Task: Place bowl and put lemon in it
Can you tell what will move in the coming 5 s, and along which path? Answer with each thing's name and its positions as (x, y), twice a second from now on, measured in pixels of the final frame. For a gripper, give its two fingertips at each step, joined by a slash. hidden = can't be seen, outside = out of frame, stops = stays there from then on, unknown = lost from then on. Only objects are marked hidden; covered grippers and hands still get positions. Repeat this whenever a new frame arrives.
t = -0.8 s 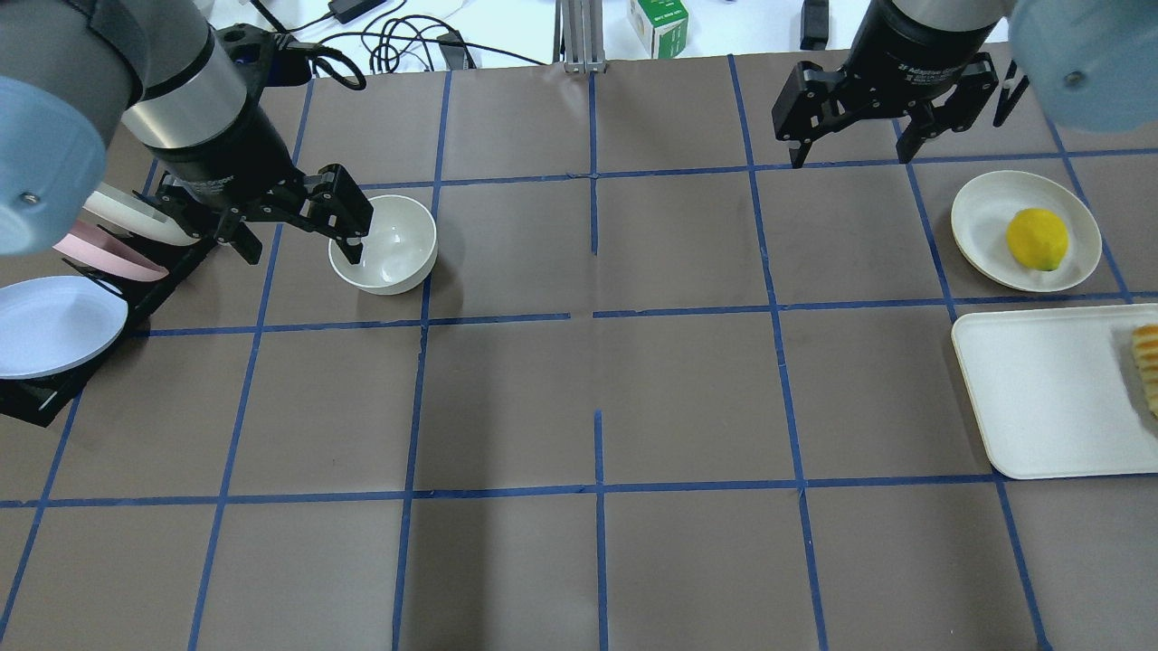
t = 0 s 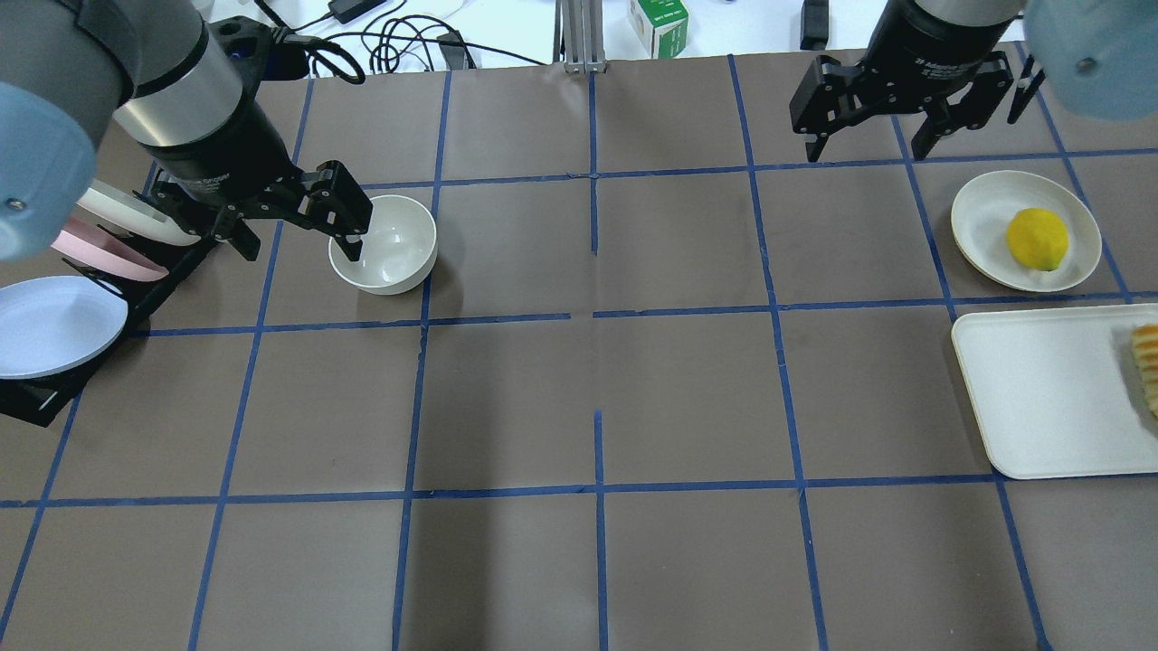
white bowl: (384, 244) (384, 244) (384, 244) (384, 244) (384, 244) (384, 244) (384, 244) (392, 243) (405, 206) (513, 228) (556, 256)
yellow lemon: (1037, 239) (1037, 239) (1037, 239) (1037, 239) (1039, 236) (1043, 231) (1066, 215) (1075, 188) (907, 181) (825, 190) (801, 189)
robot's left gripper: (259, 255)/(352, 254) (245, 256)/(341, 257) (226, 247)/(321, 245) (203, 220)/(288, 209) (252, 207)/(323, 197) (291, 230)/(354, 220) (317, 249)/(373, 238) (357, 241)/(360, 240) (359, 215)/(359, 215) (458, 235)/(458, 235) (521, 276)/(521, 276)
robot's right gripper: (839, 146)/(937, 146) (974, 118)/(1076, 125) (1037, 157)/(1125, 159) (1025, 207)/(1095, 204) (1009, 241)/(1072, 237) (1020, 236)/(1060, 233) (1060, 205)/(1107, 203) (1002, 184)/(1060, 182) (867, 185)/(927, 185) (789, 192)/(847, 200) (766, 195)/(823, 204)

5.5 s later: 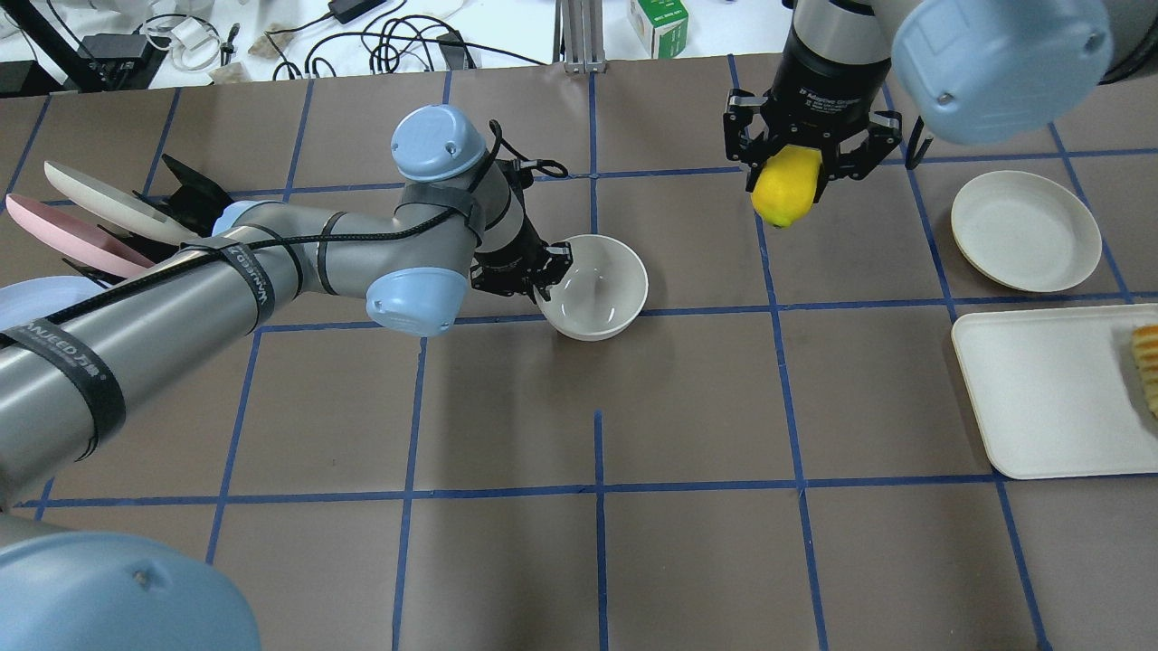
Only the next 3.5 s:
yellow lemon: (785, 186) (713, 194) (624, 239) (590, 276) (582, 293) stops
robot's left gripper: (542, 295)/(542, 295) (503, 276)/(553, 263) (389, 210)/(464, 204) (306, 188)/(393, 183) (267, 222)/(362, 218) (246, 233)/(341, 228) (234, 234)/(331, 230) (234, 240)/(331, 236)
robot's right gripper: (754, 185)/(810, 195) (688, 190)/(740, 199) (601, 240)/(645, 244) (566, 280)/(606, 282) (560, 276)/(607, 276) (602, 230)/(680, 234) (760, 196)/(856, 202) (794, 196)/(894, 201)

